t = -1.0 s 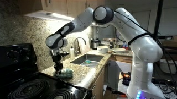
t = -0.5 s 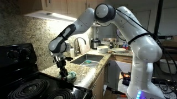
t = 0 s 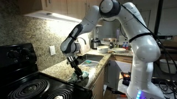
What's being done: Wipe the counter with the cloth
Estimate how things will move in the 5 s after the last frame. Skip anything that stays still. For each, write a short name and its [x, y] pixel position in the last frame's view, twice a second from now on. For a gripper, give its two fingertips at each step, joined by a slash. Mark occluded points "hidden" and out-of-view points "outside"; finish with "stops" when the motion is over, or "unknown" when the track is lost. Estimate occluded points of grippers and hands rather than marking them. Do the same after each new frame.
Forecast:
green patterned cloth: [78, 77] [86, 74] [91, 70] [94, 69] [92, 73] [87, 77] [87, 77] [90, 74] [93, 71] stops
gripper: [82, 79]/[82, 79] [90, 75]/[90, 75] [96, 70]/[95, 70] [98, 70]/[97, 70] [95, 75]/[95, 75] [90, 81]/[89, 81] [85, 78]/[85, 78] [89, 74]/[89, 74] [94, 70]/[94, 70] [96, 66]/[95, 67] [91, 64]/[90, 65]

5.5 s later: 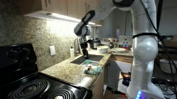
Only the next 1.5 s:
gripper: [88, 59]/[87, 60] [87, 54]/[85, 55] [92, 51]/[89, 53] [95, 47]/[92, 49]

